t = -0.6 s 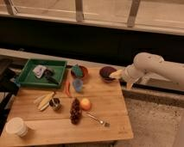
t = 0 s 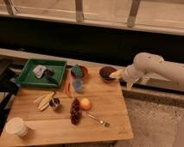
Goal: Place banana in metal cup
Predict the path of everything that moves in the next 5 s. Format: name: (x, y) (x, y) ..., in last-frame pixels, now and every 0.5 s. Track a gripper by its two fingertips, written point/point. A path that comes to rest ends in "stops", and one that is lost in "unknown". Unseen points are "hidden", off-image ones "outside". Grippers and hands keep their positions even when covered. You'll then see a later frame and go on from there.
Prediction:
robot's right gripper: (113, 76)/(129, 88) (113, 76)/(129, 88) (113, 76)/(129, 88) (113, 76)/(129, 88) (109, 75)/(125, 85) (90, 74)/(108, 81) (69, 76)/(88, 80) (67, 77)/(86, 80) (65, 78)/(84, 81) (53, 80)/(72, 81) (45, 84)/(64, 83)

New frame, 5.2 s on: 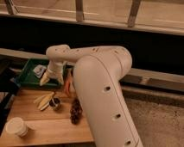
peeled yellow banana: (45, 102) (45, 102) (45, 102) (45, 102) (44, 103) (43, 100) (43, 94) (46, 88) (53, 92) (56, 96) (54, 98)
robot's right gripper: (45, 84)/(64, 83) (41, 87)/(60, 86) (40, 92)/(59, 92) (39, 95)/(58, 95) (41, 98)/(51, 97) (46, 97)/(47, 97) (46, 86)/(47, 86) (50, 81)/(51, 81) (58, 84)/(59, 84) (60, 88)/(61, 88) (60, 90)/(61, 91)

